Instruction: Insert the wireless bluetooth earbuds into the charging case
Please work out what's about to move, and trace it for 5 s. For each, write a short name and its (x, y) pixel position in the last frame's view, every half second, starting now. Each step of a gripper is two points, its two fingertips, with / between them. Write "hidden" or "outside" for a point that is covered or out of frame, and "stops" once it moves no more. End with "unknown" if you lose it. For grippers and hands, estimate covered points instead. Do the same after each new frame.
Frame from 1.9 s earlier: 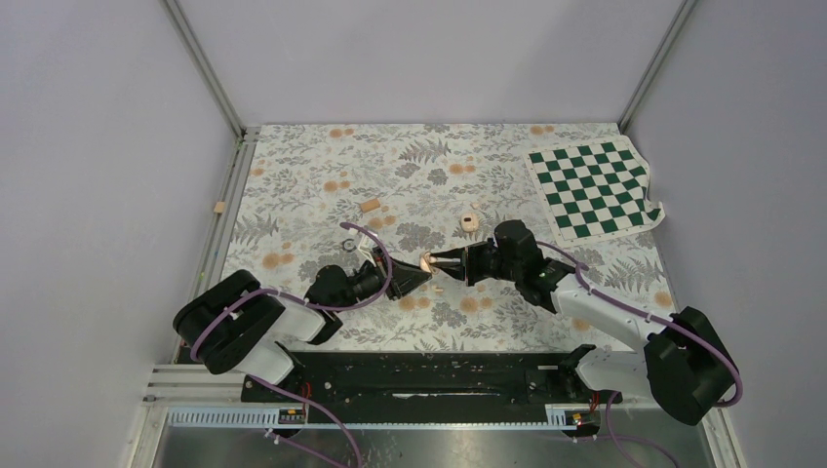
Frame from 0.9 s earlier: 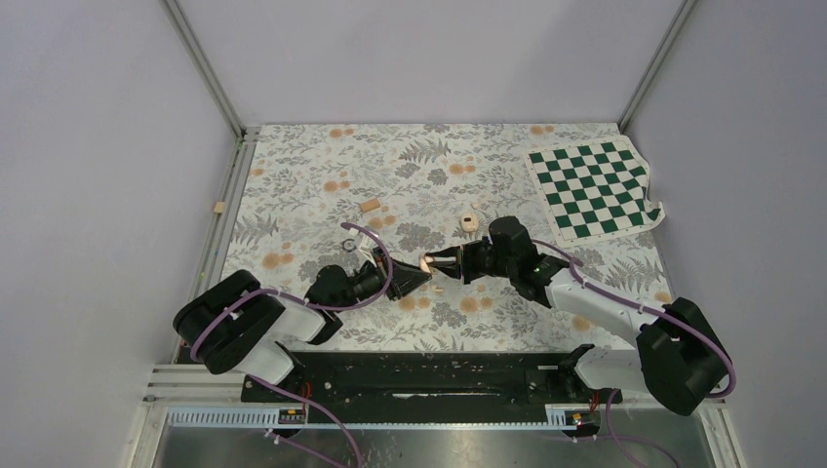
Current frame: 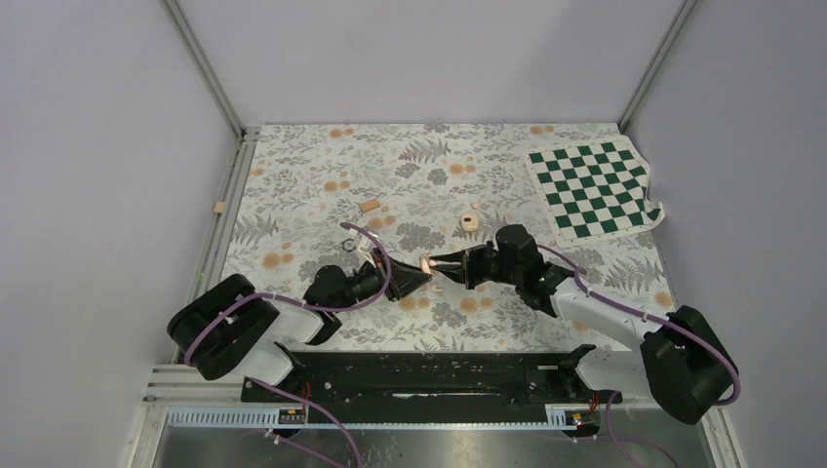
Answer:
peach earbud charging case: (425, 265) (426, 266) (426, 268) (427, 268) (428, 267) (431, 260) (432, 255) (418, 276) (415, 282) (412, 278) (409, 273)
peach wireless earbud: (430, 262) (431, 261) (433, 257) (431, 259) (428, 263) (431, 256) (432, 252) (420, 272) (417, 278) (413, 274) (410, 269)
robot's left gripper: (429, 272)/(431, 274) (429, 272)/(431, 274) (430, 275)/(432, 277) (430, 275)/(432, 277) (430, 274)/(432, 277) (431, 268)/(433, 270) (432, 257)/(435, 258) (415, 281)/(418, 280) (411, 287)/(414, 285) (410, 284)/(413, 282) (404, 276)/(406, 274)
robot's right gripper: (432, 258)/(432, 263) (431, 257)/(431, 262) (434, 252)/(433, 257) (434, 251)/(434, 257) (434, 246)/(434, 258) (448, 236)/(448, 248) (478, 261)/(486, 265) (480, 307)/(489, 305) (471, 309)/(482, 304) (465, 315)/(477, 310) (442, 289)/(453, 284)

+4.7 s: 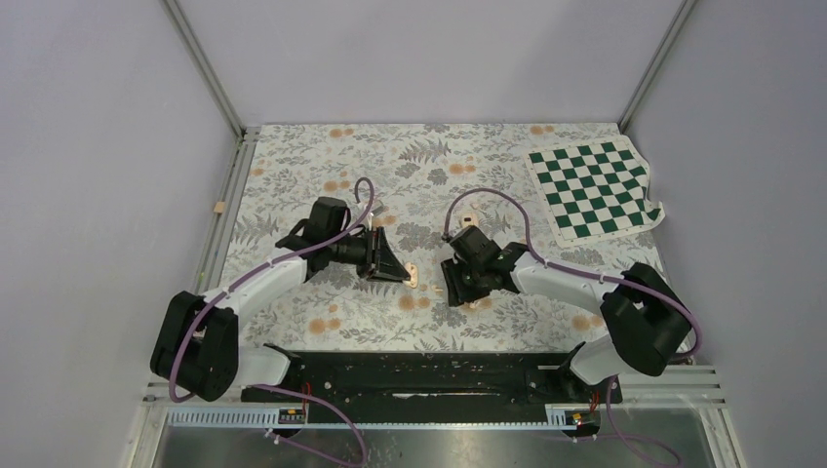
robot's right gripper: (450, 304)/(462, 299) (449, 289)/(459, 281) (465, 315)/(478, 312) (464, 313)/(479, 312) (456, 289)/(470, 288) (460, 277)/(473, 272) (472, 290)/(484, 282) (479, 296)/(490, 287) (470, 289)/(480, 281) (473, 279)/(481, 274) (472, 280)/(485, 276)

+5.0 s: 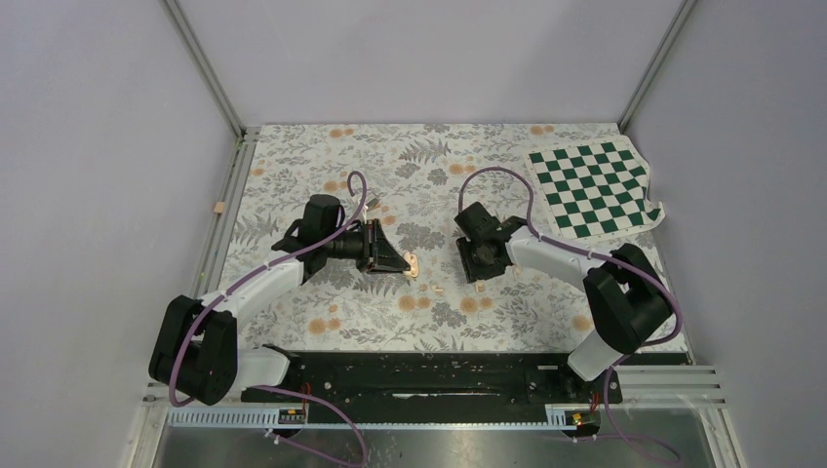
peach earbud charging case: (411, 265) (410, 268) (410, 269) (410, 269) (411, 273) (416, 264) (422, 246) stops
peach wireless earbud: (412, 261) (411, 264) (411, 265) (411, 265) (412, 270) (419, 265) (425, 251) stops
robot's left gripper: (407, 268)/(409, 267) (406, 272)/(409, 270) (406, 273)/(408, 271) (406, 273)/(408, 271) (407, 276)/(409, 274) (412, 269)/(414, 267) (418, 250)/(418, 247) stops
robot's right gripper: (471, 280)/(485, 277) (470, 279)/(483, 277) (475, 283)/(487, 282) (476, 282)/(483, 281) (472, 269)/(479, 268) (448, 239)/(453, 236) (434, 228)/(438, 224) (424, 232)/(429, 228) (423, 225)/(428, 221) (423, 220)/(428, 216) (424, 219)/(429, 215)

